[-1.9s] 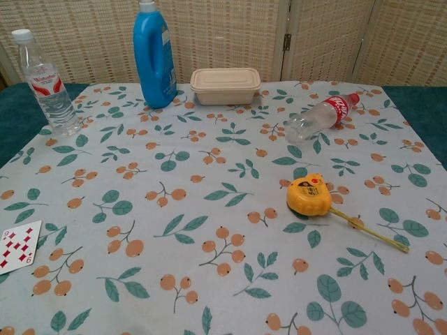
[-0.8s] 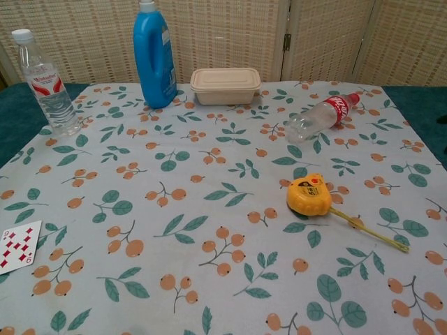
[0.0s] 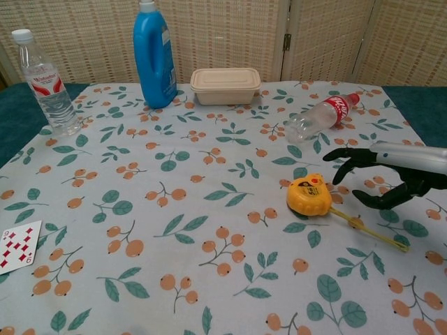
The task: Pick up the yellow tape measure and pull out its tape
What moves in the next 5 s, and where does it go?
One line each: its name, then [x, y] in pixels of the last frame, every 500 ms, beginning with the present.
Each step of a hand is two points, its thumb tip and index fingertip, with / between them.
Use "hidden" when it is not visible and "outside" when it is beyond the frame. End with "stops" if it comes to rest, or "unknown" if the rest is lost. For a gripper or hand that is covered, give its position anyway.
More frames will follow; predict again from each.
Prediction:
yellow tape measure: [310, 197] [294, 200] [288, 202] [288, 202] [285, 196] [279, 181] [275, 158] [273, 152] [273, 151] [276, 162] [281, 176]
right robot hand: [353, 192]/[335, 183] [300, 194]/[288, 181] [305, 186]/[280, 144] [320, 219]/[297, 159] [301, 215]/[281, 156] [285, 192]/[270, 136] [284, 152]/[275, 100] [285, 153]/[274, 103] [277, 164]/[265, 119] [275, 180]/[261, 136] [297, 186]/[281, 139]

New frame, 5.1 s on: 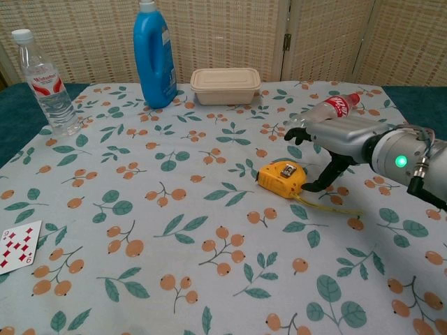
yellow tape measure: [282, 179] [281, 184] [281, 184] [281, 184] [282, 184] [274, 173] [243, 144] [206, 117] [187, 111] [182, 114] [188, 117]
left robot hand: outside outside outside outside outside outside [54, 109]/[70, 41] [130, 100]/[147, 14] [175, 107]/[192, 18] [185, 109]/[202, 24] [186, 111]/[201, 31]
right robot hand: [302, 186]/[286, 139] [272, 212]/[251, 160] [272, 208]/[253, 159] [278, 202]/[266, 163] [281, 200]/[270, 168] [272, 189]/[261, 158] [239, 158]/[235, 127] [199, 126]/[206, 94] [178, 119]/[189, 86] [173, 123]/[184, 89] [178, 125]/[189, 92]

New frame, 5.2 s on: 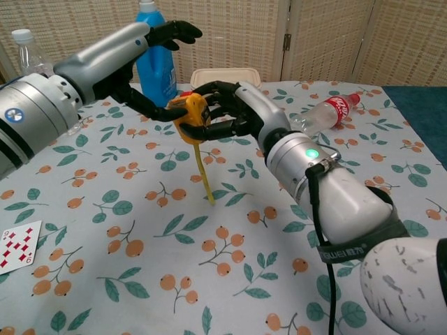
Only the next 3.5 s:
yellow tape measure: [190, 118] [190, 122] [190, 123] [191, 121] [195, 118] [211, 118] [257, 123] [292, 128]
left robot hand: [186, 112]/[201, 33] [181, 112]/[194, 45] [175, 104]/[184, 56] [165, 94]/[174, 80] [154, 86]/[159, 78] [120, 76]/[122, 68] [54, 70]/[54, 61] [15, 70]/[15, 61]
right robot hand: [180, 126]/[191, 94] [180, 131]/[190, 98] [181, 131]/[191, 100] [183, 129]/[192, 98] [188, 128]/[197, 97] [209, 130]/[215, 100] [260, 138]/[260, 107] [298, 144]/[294, 112]

